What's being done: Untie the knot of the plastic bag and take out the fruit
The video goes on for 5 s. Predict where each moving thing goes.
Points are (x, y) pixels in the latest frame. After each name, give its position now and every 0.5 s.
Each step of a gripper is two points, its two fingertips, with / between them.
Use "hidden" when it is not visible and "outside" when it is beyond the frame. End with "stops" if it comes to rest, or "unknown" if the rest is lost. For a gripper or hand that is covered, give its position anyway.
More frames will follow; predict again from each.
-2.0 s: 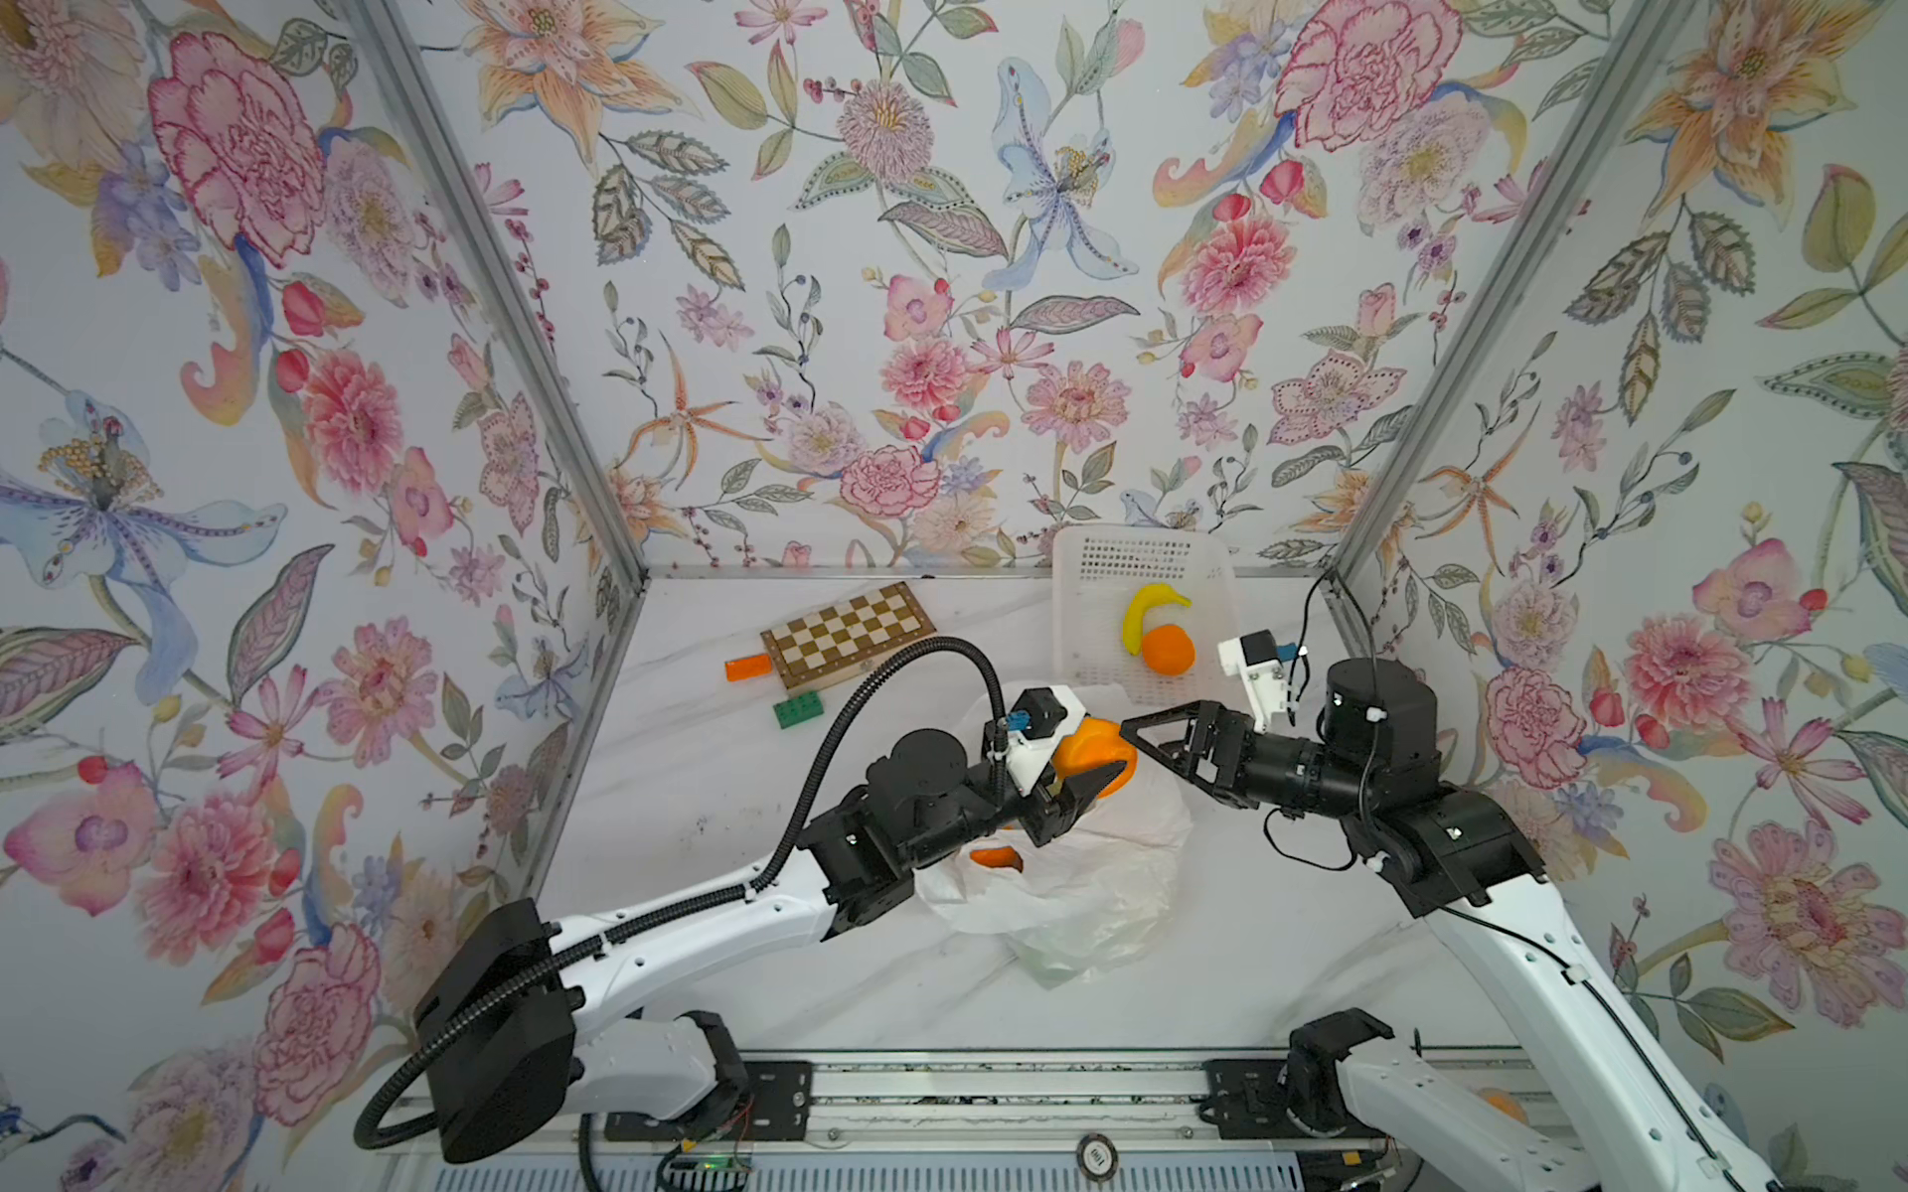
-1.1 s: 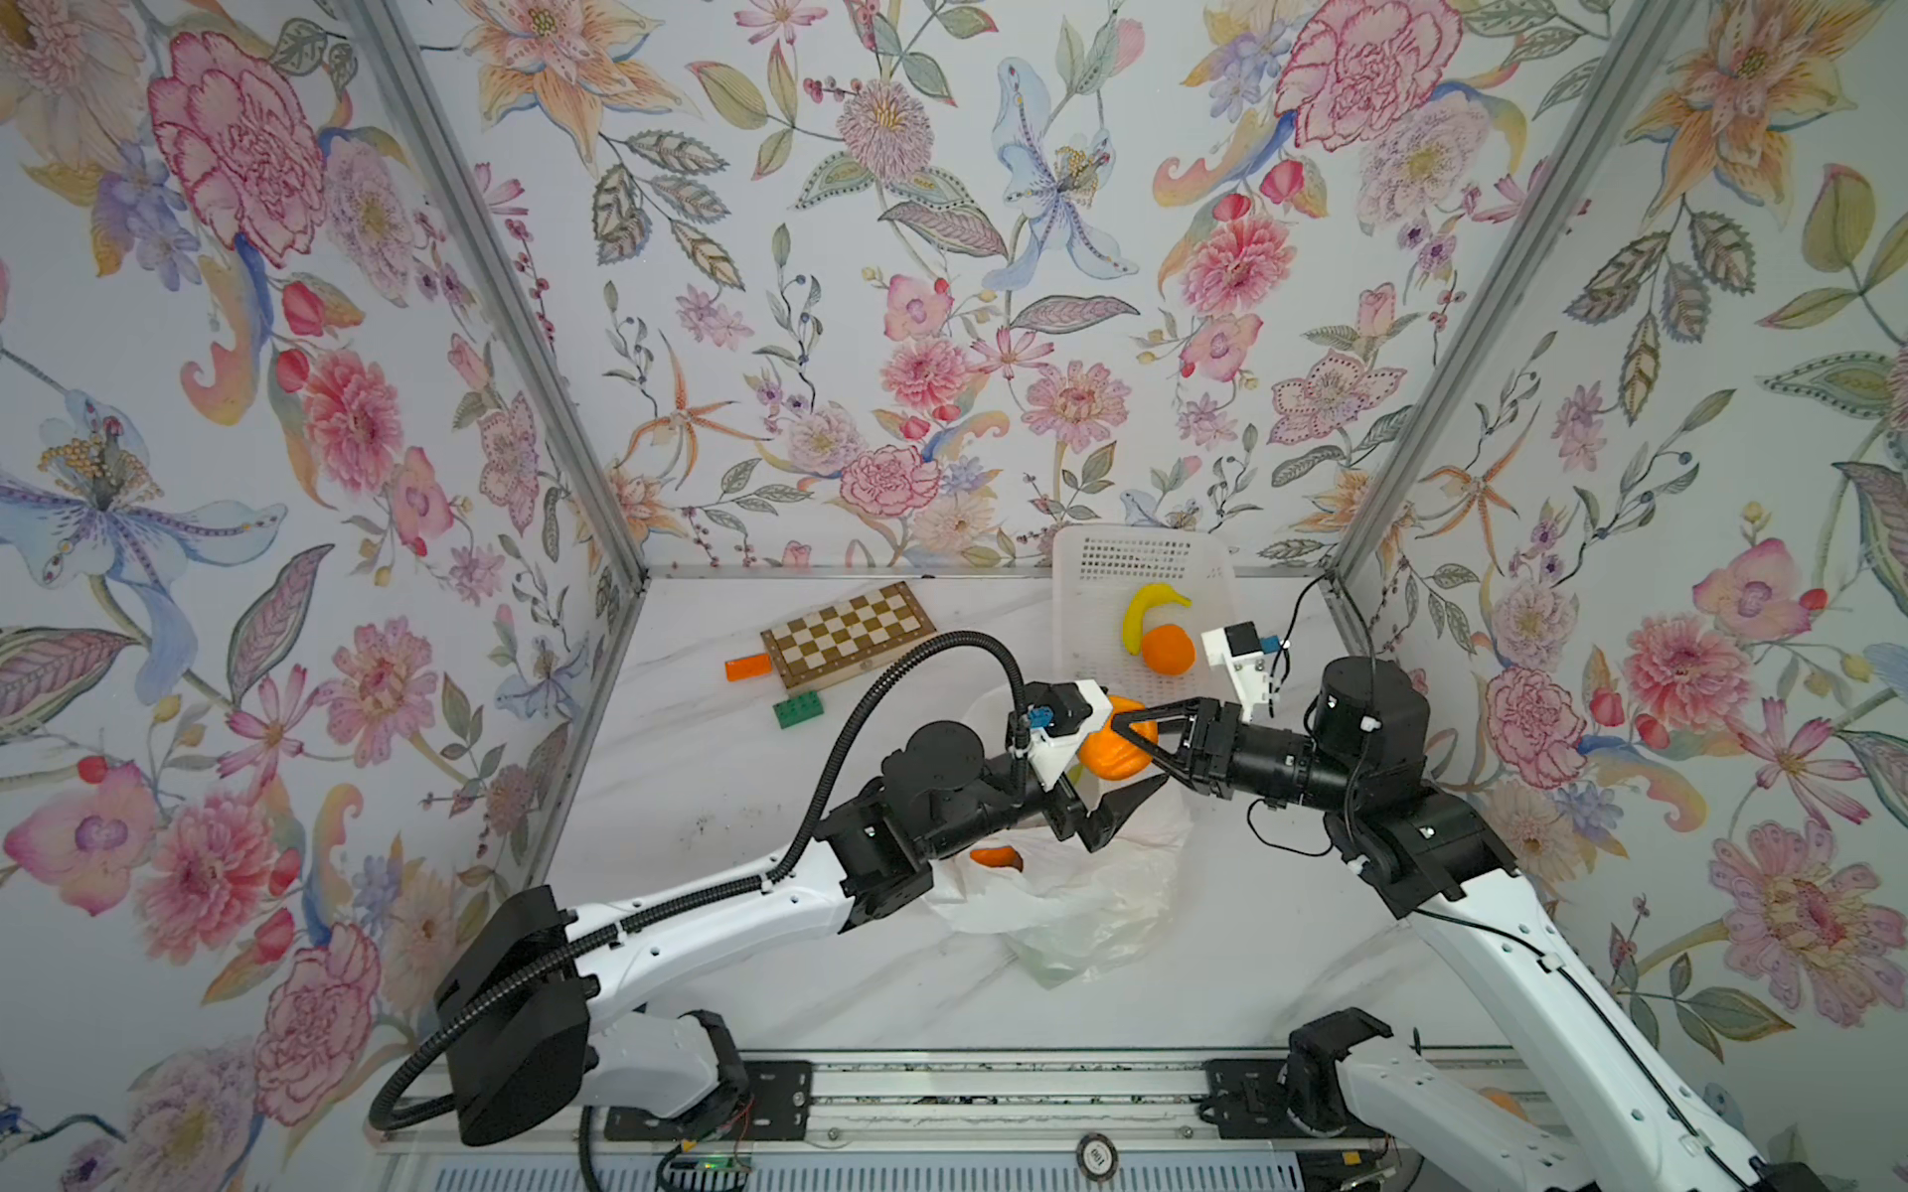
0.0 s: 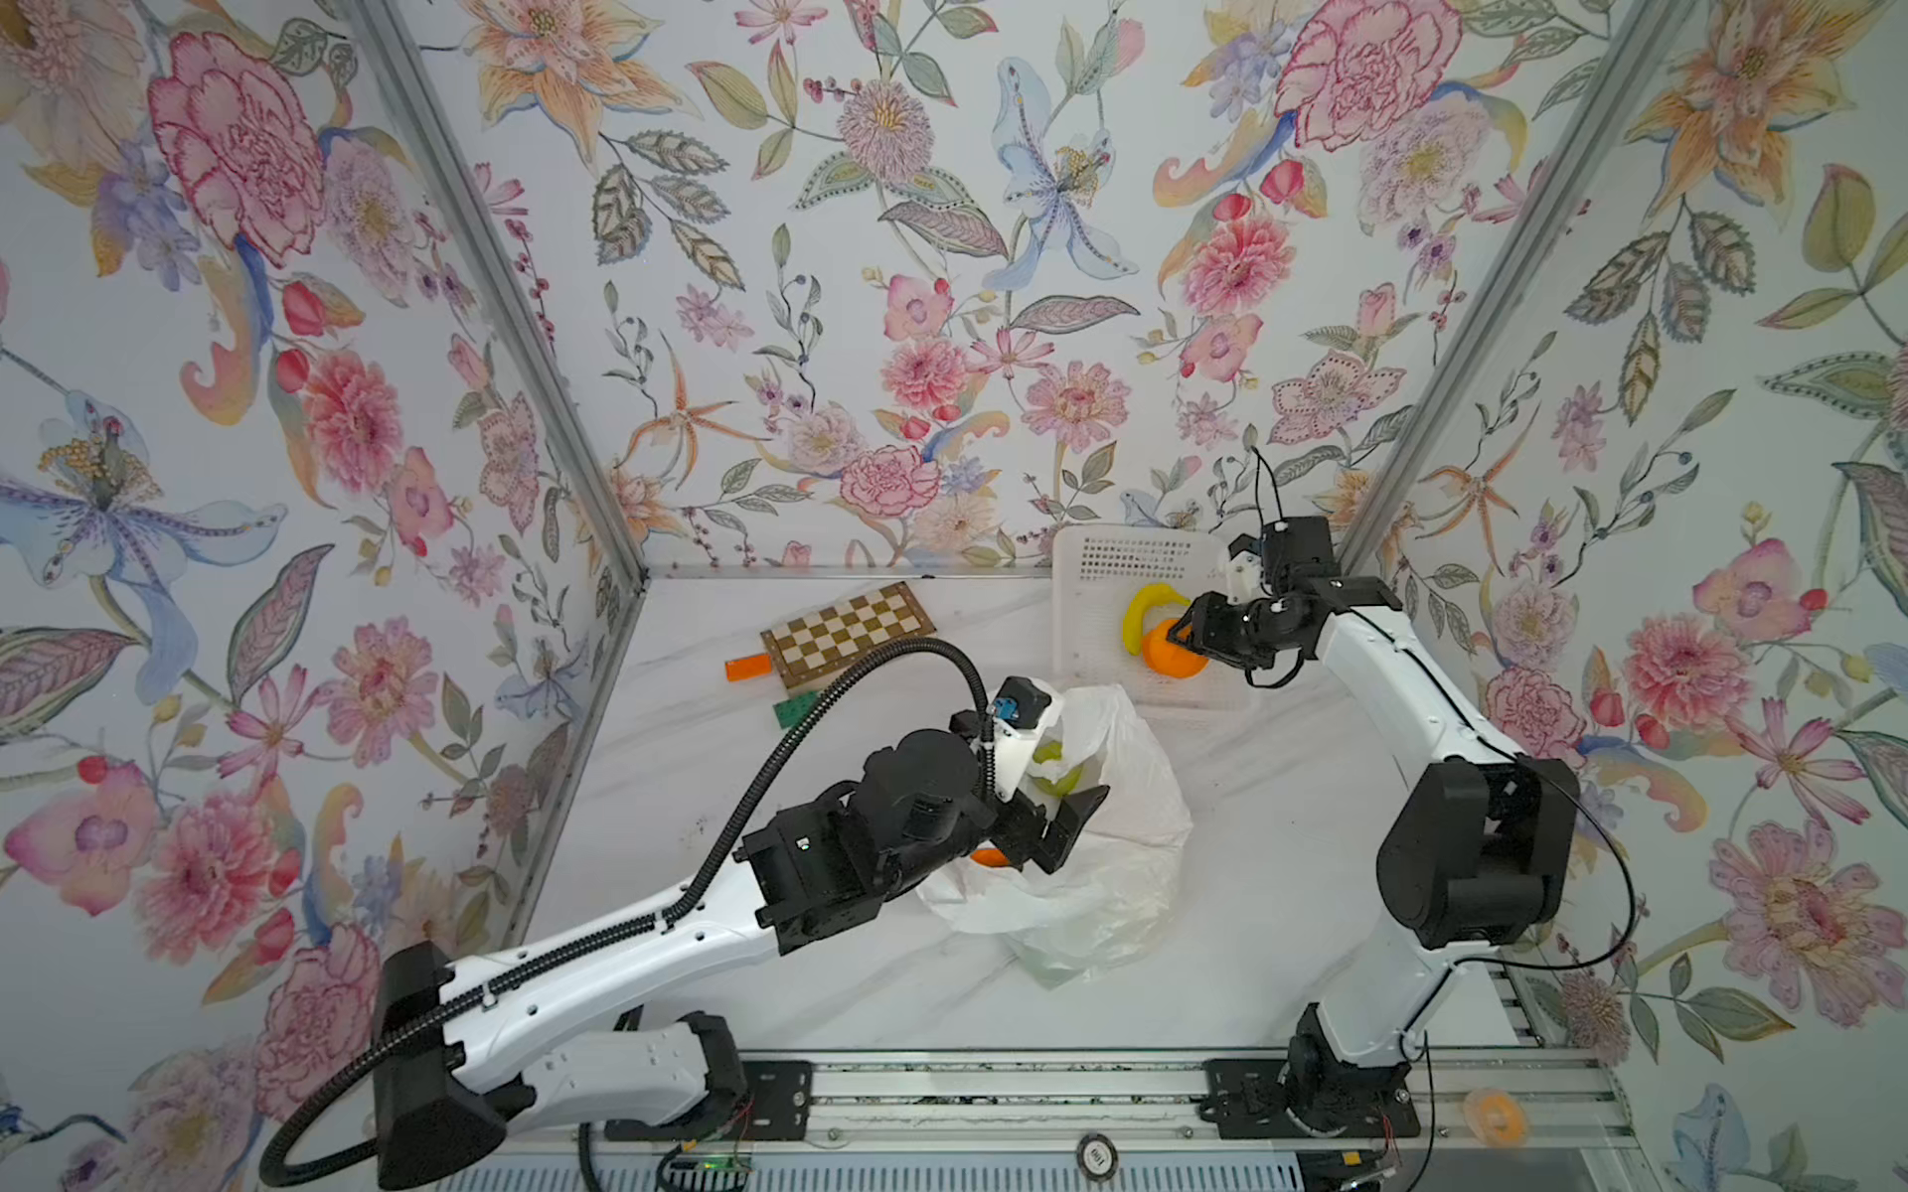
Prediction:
orange: (1175, 647) (1179, 684) stops
robot's left gripper: (1032, 729)/(1106, 792) (1035, 736)/(1108, 800) (1032, 735)/(1107, 799) (1036, 753)/(1094, 798) (1005, 821)/(1052, 844) (964, 926)/(1006, 940) (969, 868)/(1008, 875) (970, 821)/(1010, 823) (961, 822)/(1024, 827) (964, 833)/(1009, 839) (977, 823)/(1017, 827)
robot's right gripper: (1174, 633)/(1199, 642) (1172, 674)/(1197, 683) (1156, 681)/(1194, 692) (1162, 629)/(1221, 642) (1145, 736)/(1205, 748) (1069, 868)/(1132, 871) (1085, 912)/(1141, 911) (1085, 912)/(1142, 911) (1080, 909)/(1139, 907) (1080, 897)/(1145, 897) (1087, 818)/(1156, 825)

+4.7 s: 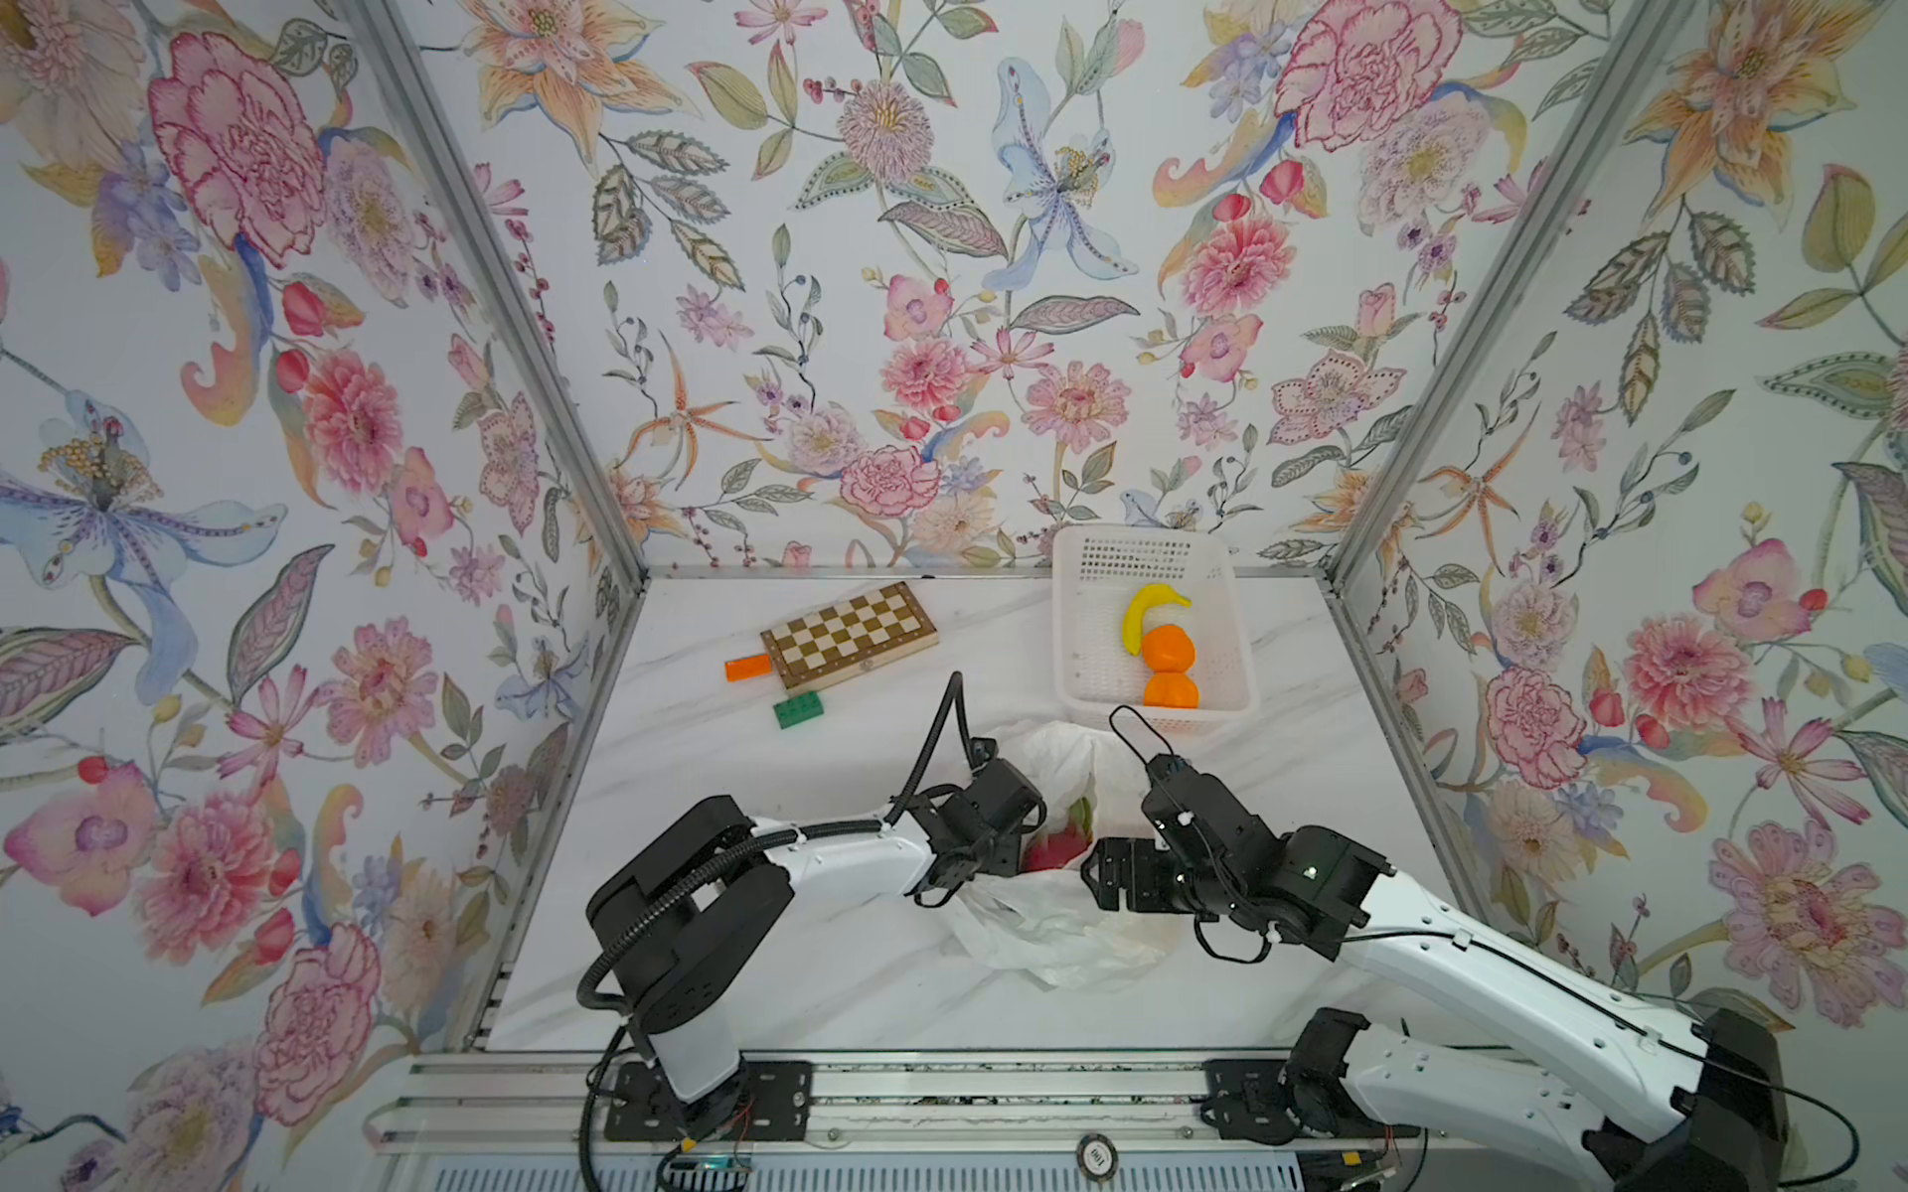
orange: hidden hidden hidden (1003, 783) (1002, 771) (1014, 766) (1029, 763) (1037, 756) (1080, 691) (1135, 637) (1146, 630)
robot's left gripper: (970, 833)/(1011, 839) (982, 812)/(1021, 816) (988, 797)/(1026, 803) (995, 782)/(1033, 794) (993, 753)/(1029, 777) (1011, 740)/(1042, 777) (1036, 723)/(1065, 766) (1043, 718)/(1072, 766) (1011, 696)/(1067, 769) (983, 720)/(1052, 787) (982, 739)/(1051, 803)
robot's right gripper: (1081, 869)/(1147, 873) (1081, 783)/(1149, 790) (1049, 744)/(1117, 750) (1055, 733)/(1122, 739) (1070, 696)/(1132, 709) (1064, 707)/(1101, 708) (1023, 755)/(1049, 746) (1011, 766)/(1030, 757) (1037, 711)/(1061, 708) (1123, 616)/(1156, 628) (1135, 621)/(1167, 637)

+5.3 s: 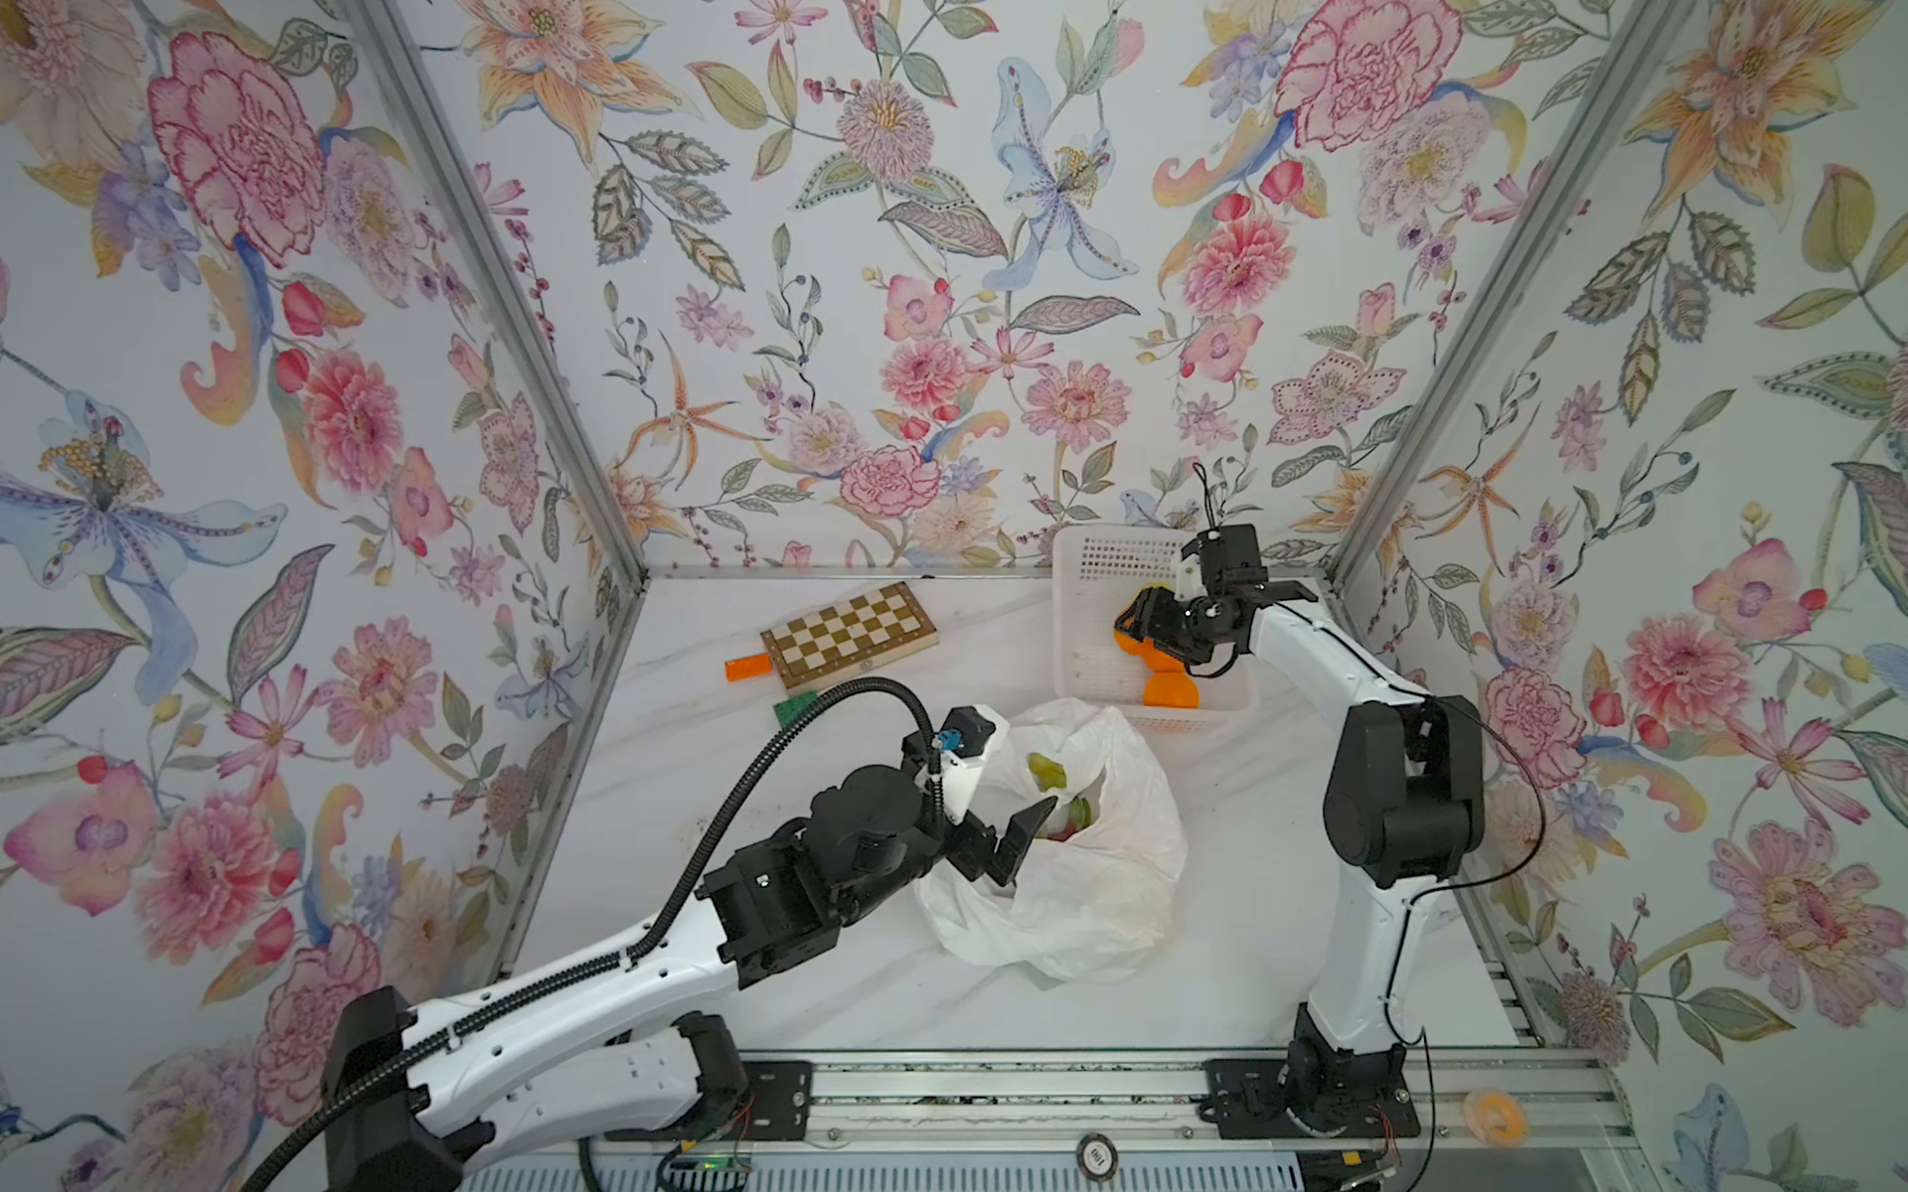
orange: (1139, 632) (1117, 651) stops
robot's left gripper: (984, 741)/(1054, 802) (1000, 741)/(1074, 794) (1015, 755)/(1088, 808) (998, 800)/(1057, 834) (978, 795)/(1029, 810) (975, 787)/(1020, 797) (1004, 779)/(1050, 793) (1015, 749)/(1054, 757) (1018, 755)/(1063, 756) (1043, 752)/(1069, 750) (1044, 755)/(1063, 754)
robot's right gripper: (1122, 621)/(1153, 636) (1103, 640)/(1132, 654) (1110, 635)/(1154, 655) (1152, 659)/(1204, 681) (1094, 754)/(1144, 763) (1043, 762)/(1081, 782) (1053, 686)/(1081, 713) (1058, 656)/(1078, 688) stops

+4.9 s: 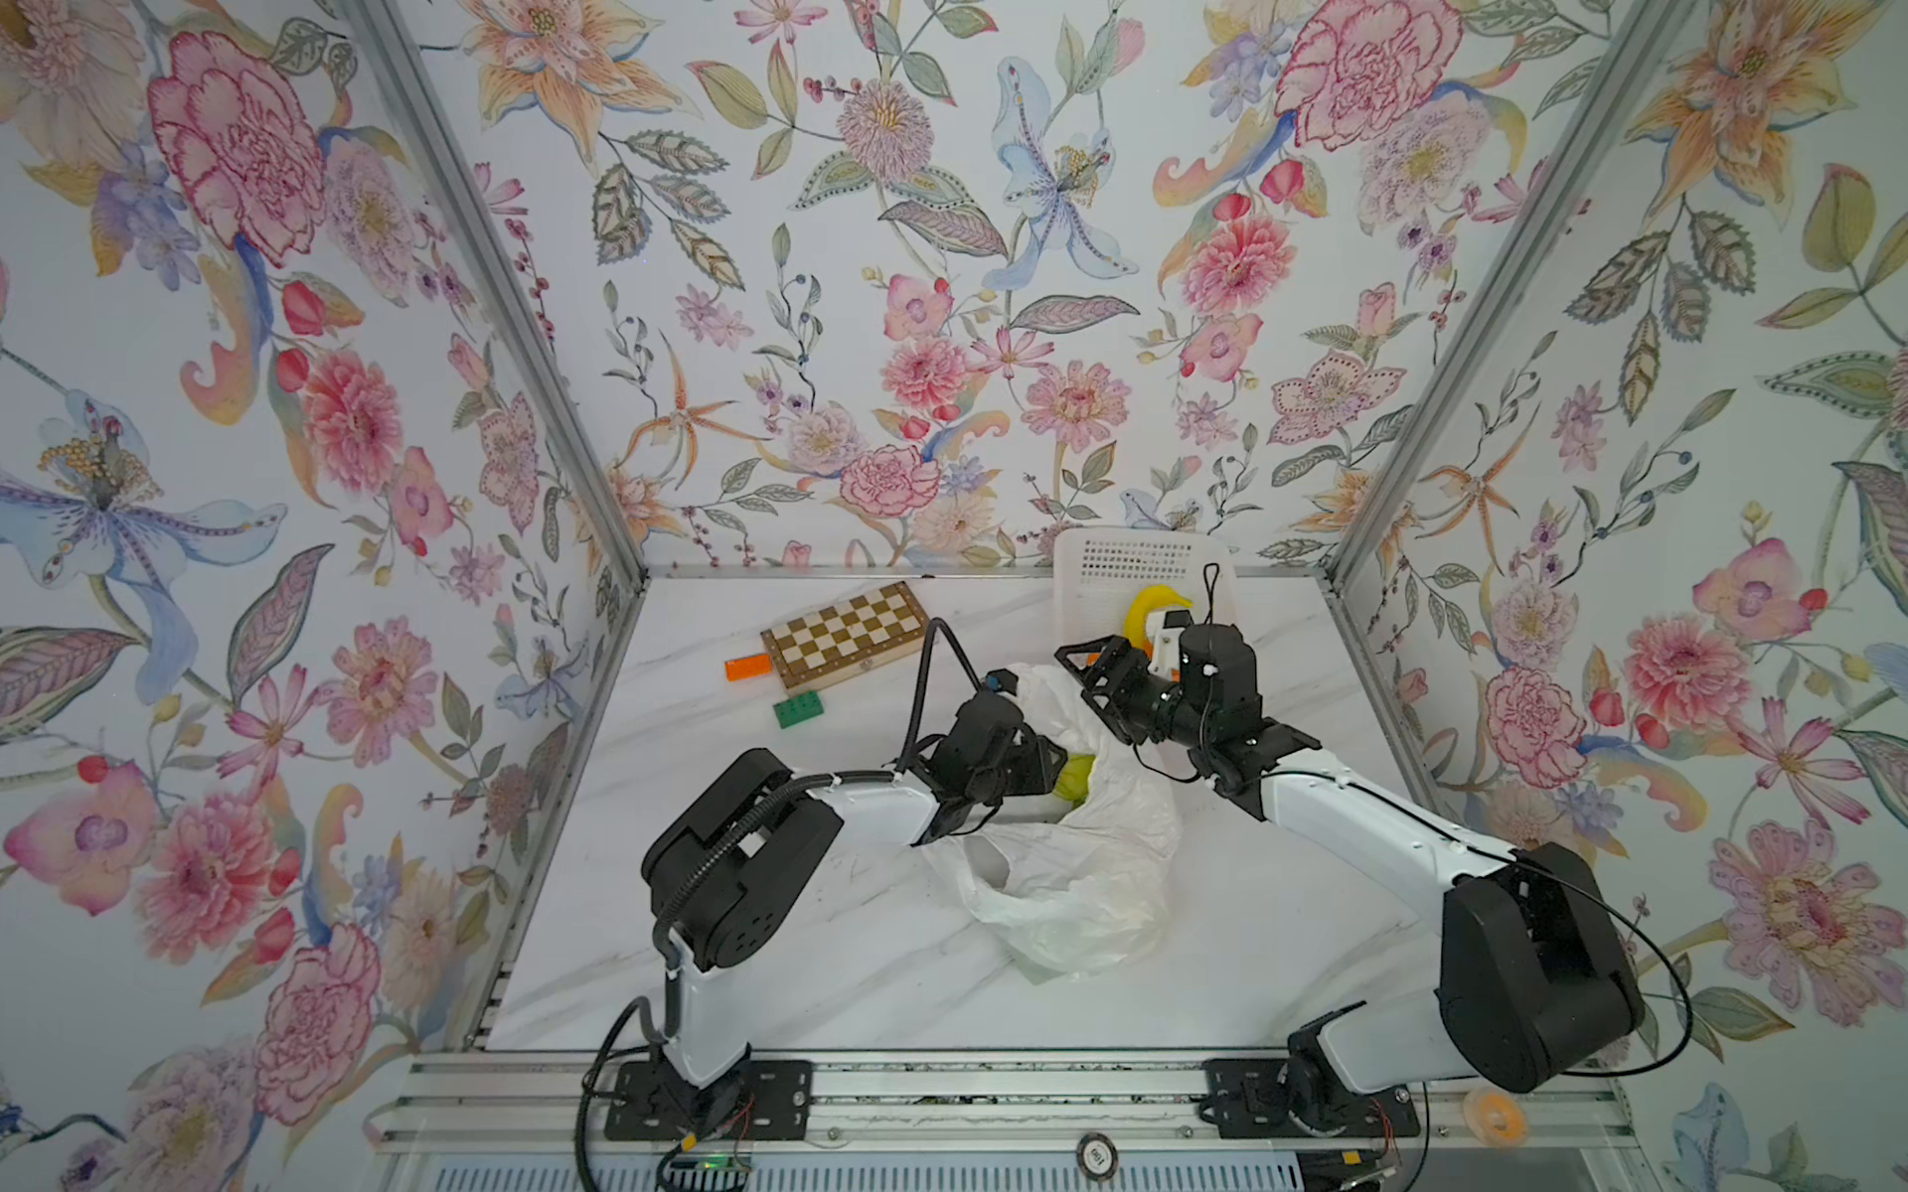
green pear: (1070, 775) (1067, 772) (1049, 757) (1040, 748) (1057, 746) (1073, 748) (1087, 756) (1122, 695) (1148, 631) (1152, 633) (1145, 679)
robot's left gripper: (1045, 756)/(1064, 754) (1056, 756)/(1076, 758) (1023, 741)/(1043, 745) (1016, 732)/(1036, 736) (1019, 719)/(1039, 723) (1049, 728)/(1068, 732) (1059, 740)/(1080, 745) (1014, 716)/(1085, 736) (977, 700)/(1056, 720) (980, 718)/(1061, 740) (994, 716)/(1075, 735)
robot's right gripper: (1061, 653)/(1082, 688) (1064, 649)/(1087, 684) (1058, 661)/(1083, 699) (1114, 665)/(1146, 678) (1108, 757)/(1160, 694) (1057, 803)/(1093, 724) (1060, 783)/(1082, 735) (1077, 755)/(1102, 712) (1128, 638)/(1159, 626) (1131, 623)/(1162, 631) (1119, 670)/(1149, 683)

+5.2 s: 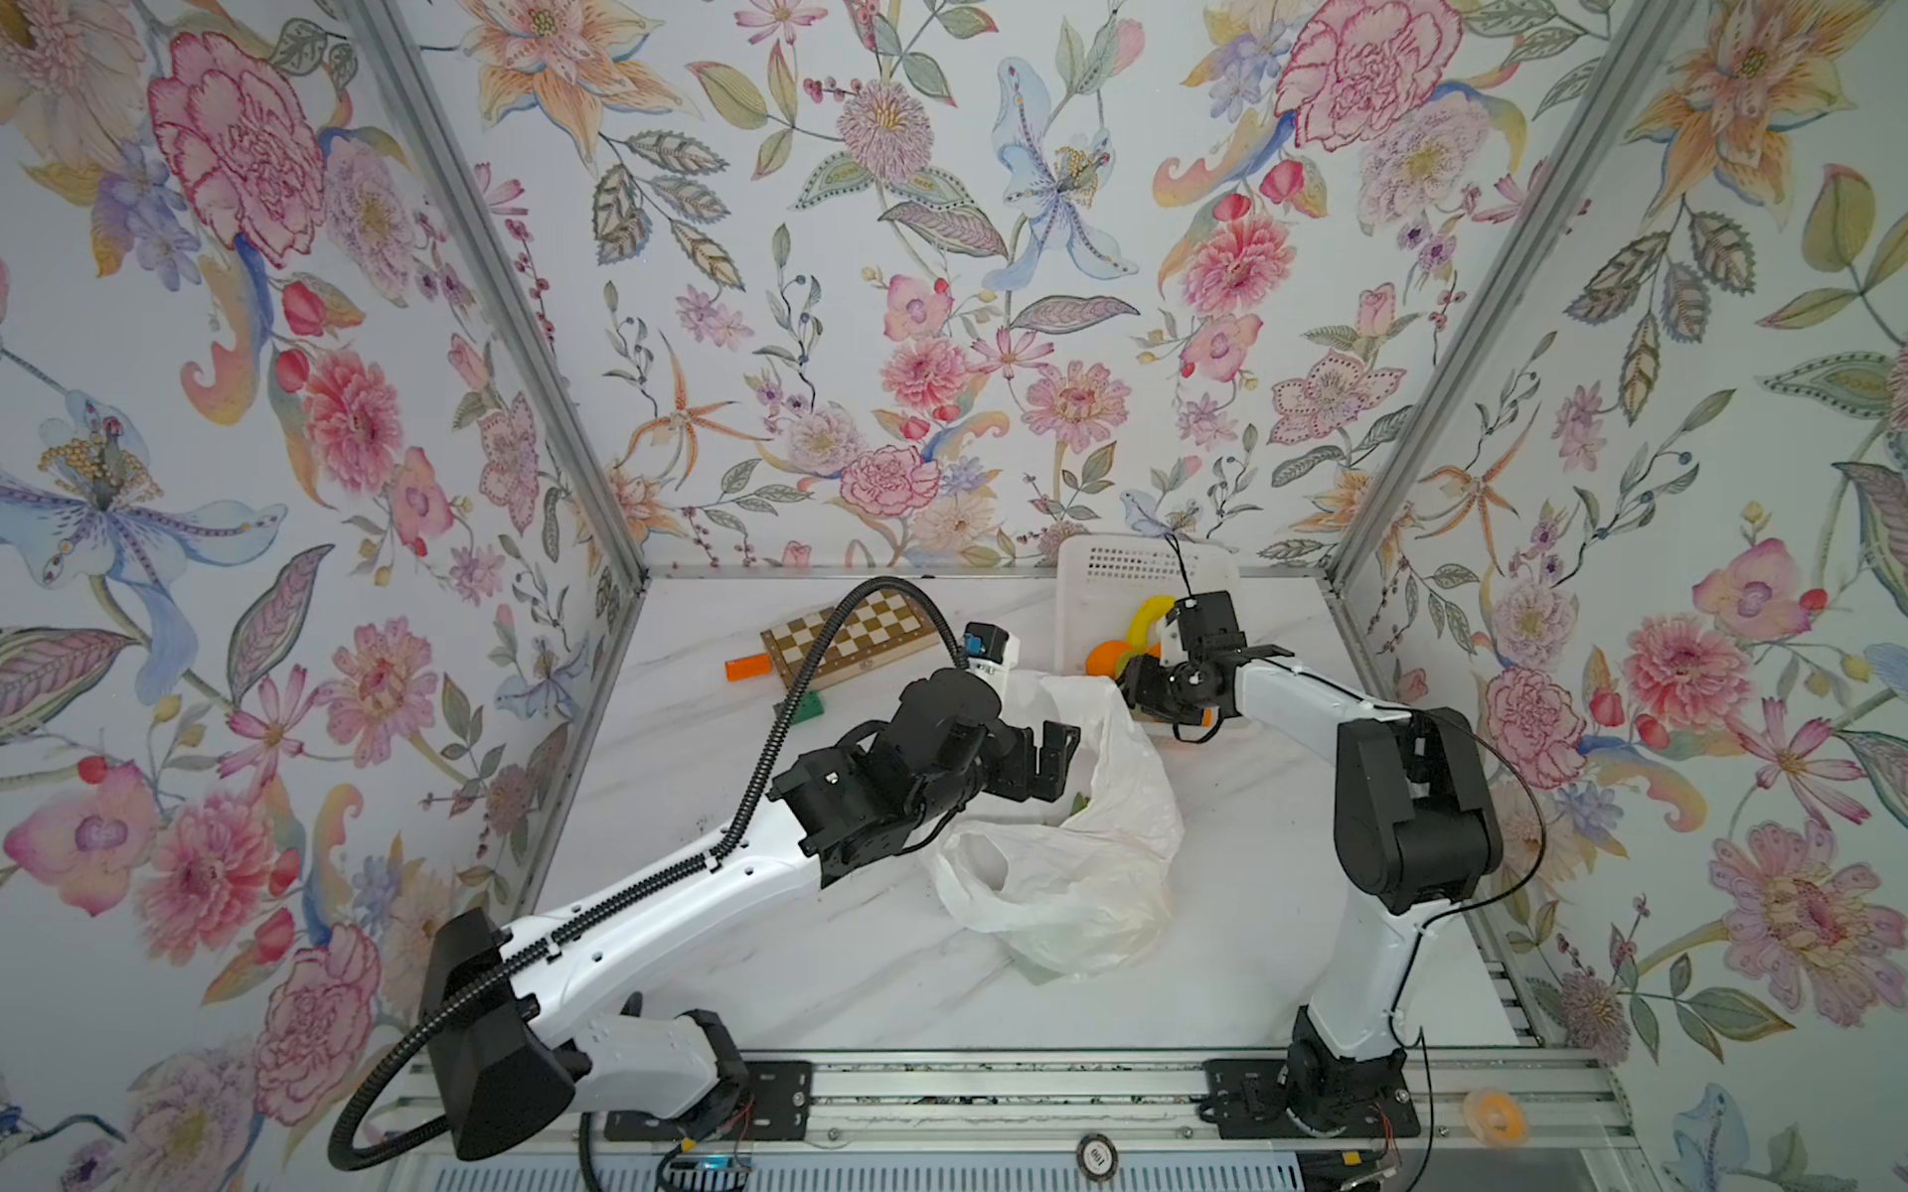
white plastic bag: (1061, 828) (1061, 828) (1061, 828) (1060, 831) (1061, 847) (1075, 870) (1038, 854) (1011, 844) stops
pink dragon fruit: hidden hidden hidden hidden (1068, 839) (1061, 872) (1017, 880) (985, 884) (992, 870) (1014, 850) (1021, 848)
robot's left gripper: (998, 717)/(1079, 737) (995, 718)/(1076, 737) (996, 754)/(1051, 766) (984, 842)/(1032, 852) (1046, 889)/(1093, 906) (992, 825)/(1054, 838) (988, 843)/(1039, 846) (998, 819)/(1047, 816) (923, 829)/(959, 827) (947, 922)/(978, 924) (961, 857)/(1001, 857)
robot's right gripper: (1114, 687)/(1144, 699) (1112, 686)/(1154, 702) (1141, 632)/(1190, 648) (1092, 754)/(1138, 755) (1119, 877)/(1154, 878) (1097, 896)/(1127, 898) (1053, 865)/(1078, 865) (1018, 736)/(1060, 738) (979, 877)/(1028, 873) (1084, 862)/(1109, 863) (1051, 838)/(1101, 837)

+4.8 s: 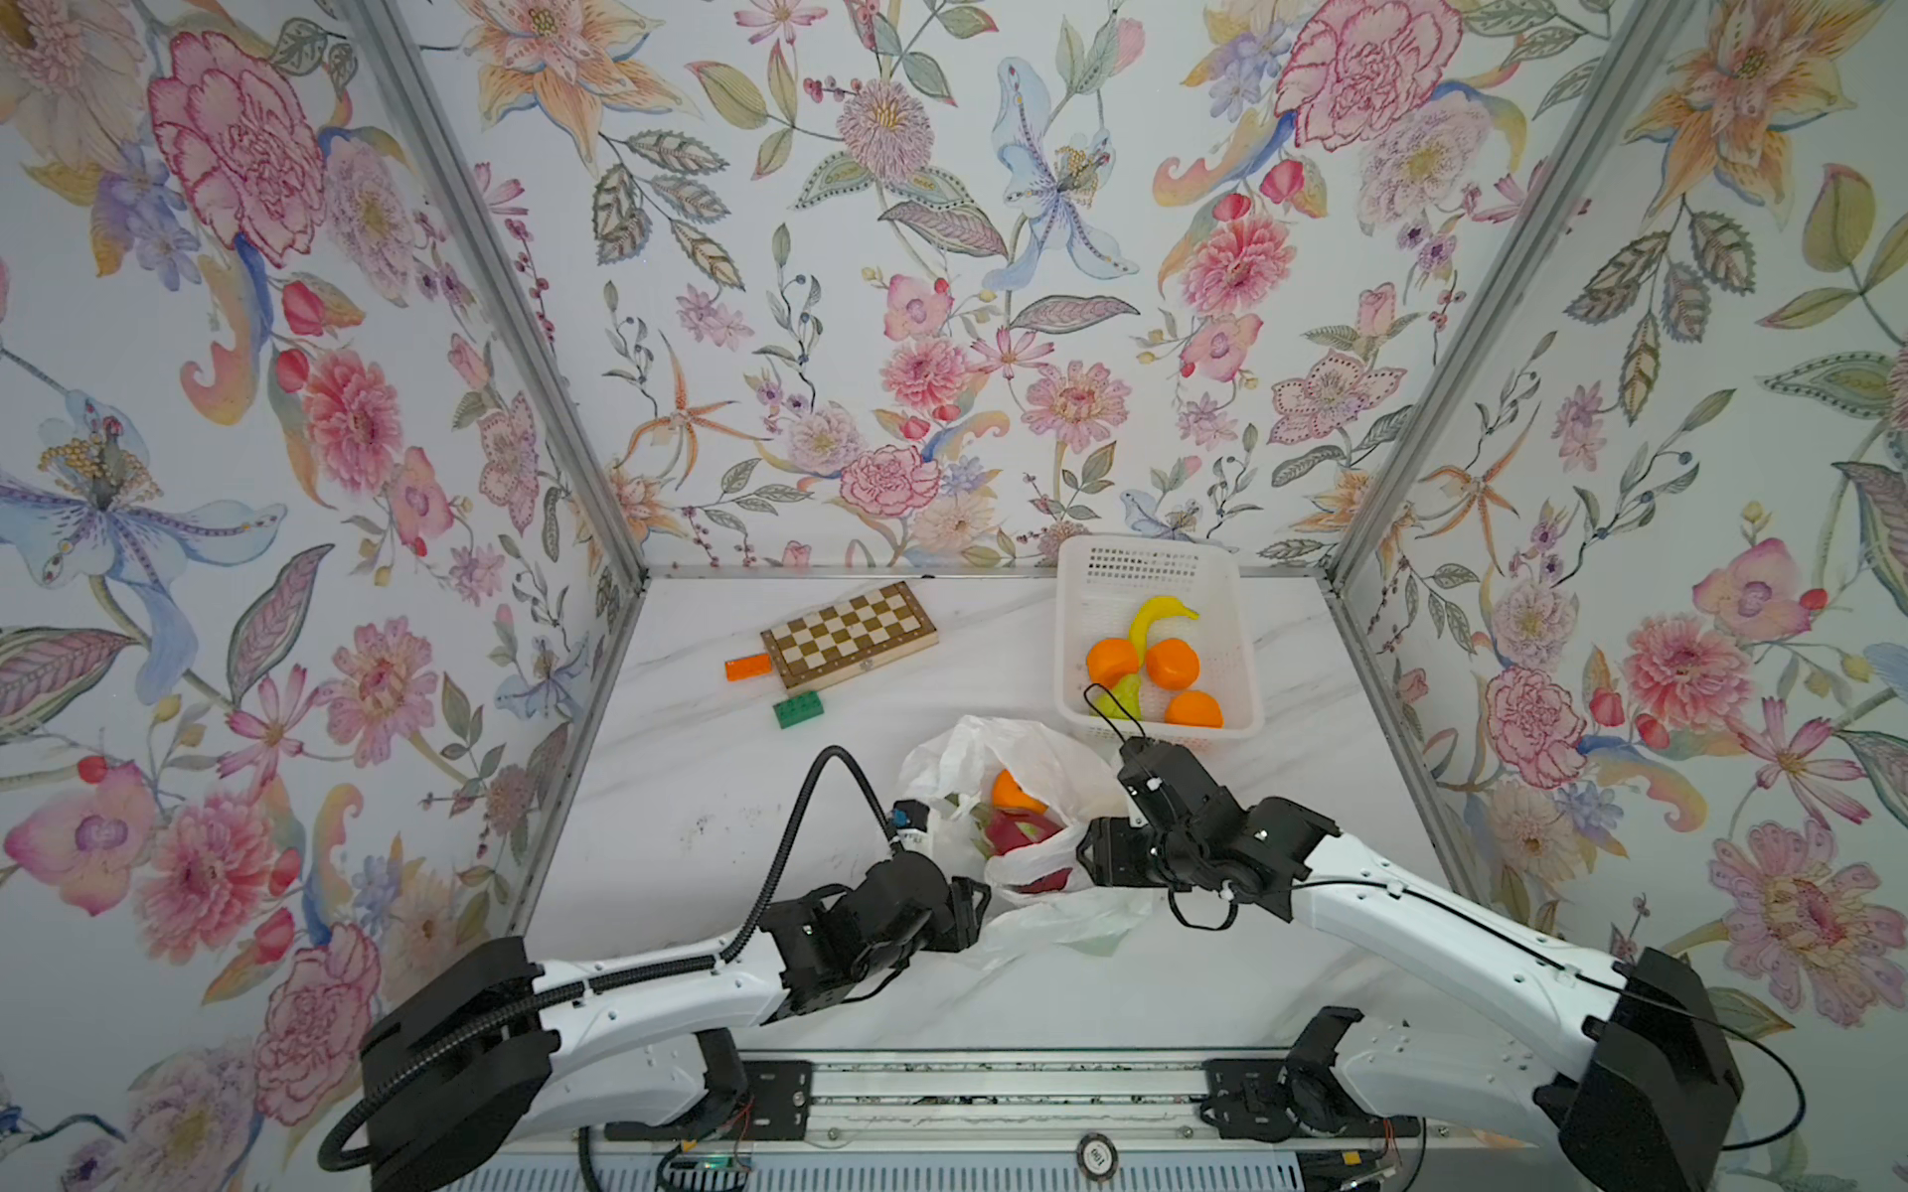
pink dragon fruit: (1022, 846) (1020, 849) (1029, 849) (1033, 846) (1029, 846) (1037, 842) (1062, 836) (1037, 845) (1044, 815) (1056, 787) (1070, 787)
robot's left gripper: (950, 893)/(990, 894) (951, 834)/(993, 832) (984, 799)/(1039, 835) (1012, 764)/(1025, 841) (1034, 816)/(1021, 880) (1032, 821)/(1008, 885) (1068, 824)/(1042, 883) (1049, 828)/(1034, 876) (1022, 798)/(1023, 849) (1030, 767)/(1046, 818) (1044, 763)/(1063, 815)
robot's right gripper: (1075, 852)/(1115, 853) (1031, 837)/(1074, 837) (1075, 844)/(1075, 844) (1111, 858)/(1111, 858) (1114, 858)/(1114, 858) (1118, 862)/(1118, 862) (1119, 866)/(1120, 866) (1137, 856)/(1137, 856) (1144, 854)/(1144, 854) (1128, 848)/(1156, 852) (1119, 753)/(1150, 753)

